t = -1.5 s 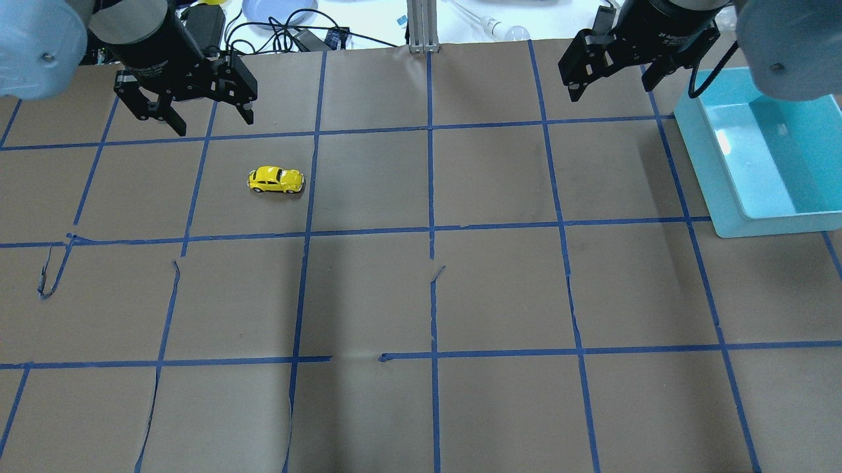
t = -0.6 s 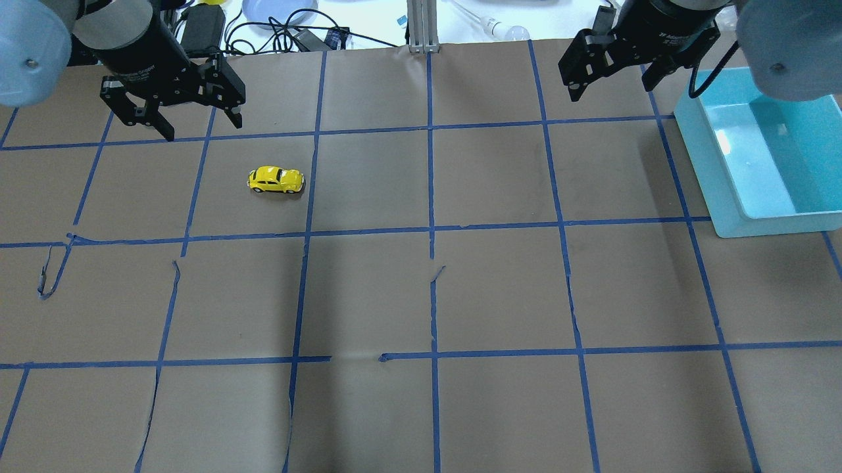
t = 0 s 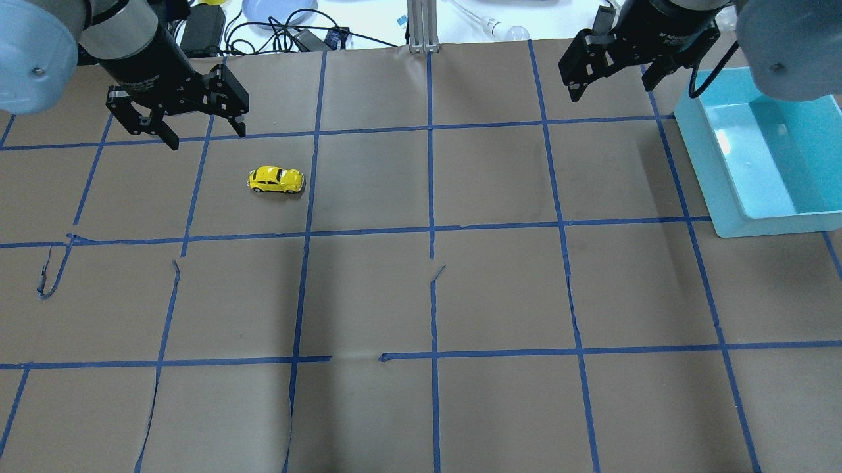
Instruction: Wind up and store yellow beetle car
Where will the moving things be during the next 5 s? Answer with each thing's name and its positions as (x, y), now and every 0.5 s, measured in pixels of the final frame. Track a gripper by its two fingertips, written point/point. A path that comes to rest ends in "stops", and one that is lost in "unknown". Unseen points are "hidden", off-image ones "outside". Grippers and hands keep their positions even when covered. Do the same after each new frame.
robot's left gripper: (181, 146)/(241, 133) (179, 147)/(240, 134) (179, 145)/(240, 133) (177, 143)/(238, 128) (173, 145)/(225, 113) (200, 178)/(229, 137) (229, 182)/(244, 143) (251, 185)/(260, 148) (271, 193)/(280, 158) (268, 197)/(277, 162) (268, 198)/(276, 166)

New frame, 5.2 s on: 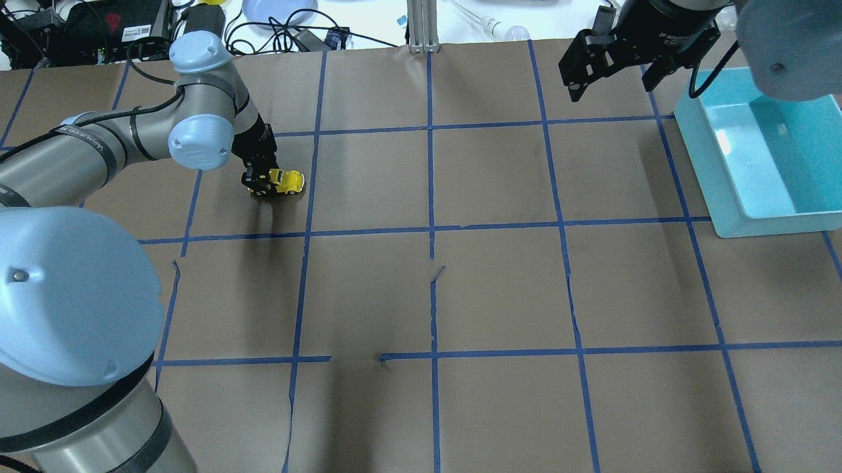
yellow beetle toy car: (276, 183) (289, 172) (293, 173) (296, 175) (298, 177) (278, 179) (249, 181) (218, 183) (222, 186) (302, 191) (464, 198)
robot's left gripper: (272, 194)/(276, 171) (283, 181)/(285, 164) (313, 180)/(315, 162) (314, 184)/(316, 167) (300, 186)/(303, 169) (275, 187)/(279, 170) (244, 189)/(249, 173) (214, 192)/(219, 175) (194, 194)/(201, 175) (184, 186)/(199, 149) (158, 142)/(194, 107)

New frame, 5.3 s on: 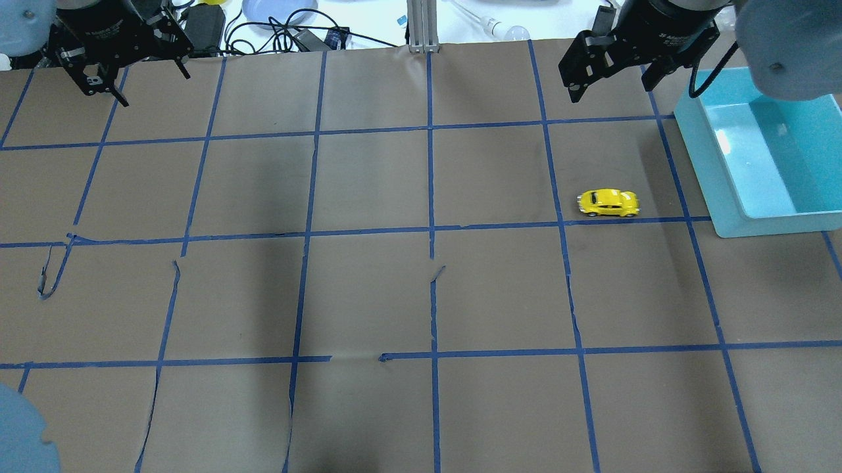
yellow beetle toy car: (608, 204) (651, 206) (668, 208) (668, 208) (668, 208) (668, 208) (669, 207) (691, 187) (746, 130) (779, 157) (785, 178)
robot's left gripper: (130, 105)/(185, 78) (125, 103)/(189, 86) (147, 119)/(214, 112) (188, 129)/(254, 127) (191, 134)/(256, 137) (189, 136)/(253, 140) (188, 135)/(252, 138) (186, 133)/(250, 137) (180, 132)/(244, 134) stops
robot's right gripper: (575, 95)/(642, 85) (571, 101)/(636, 90) (599, 128)/(642, 96) (667, 160)/(669, 118) (690, 194)/(680, 152) (678, 220)/(667, 179) (672, 223)/(663, 193) (678, 198)/(674, 178) (749, 129)/(742, 109) (788, 160)/(779, 142) (790, 183)/(780, 165)

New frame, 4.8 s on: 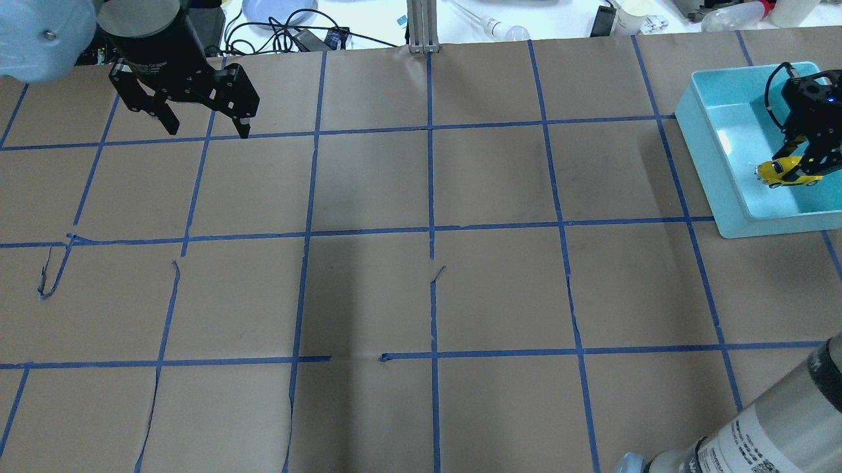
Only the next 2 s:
yellow beetle toy car: (789, 172) (779, 185) (772, 193) stops
robot's right gripper: (790, 176)/(781, 158) (784, 191)/(774, 172) (797, 174)/(788, 132) (677, 143)/(687, 101) (569, 132)/(611, 100)

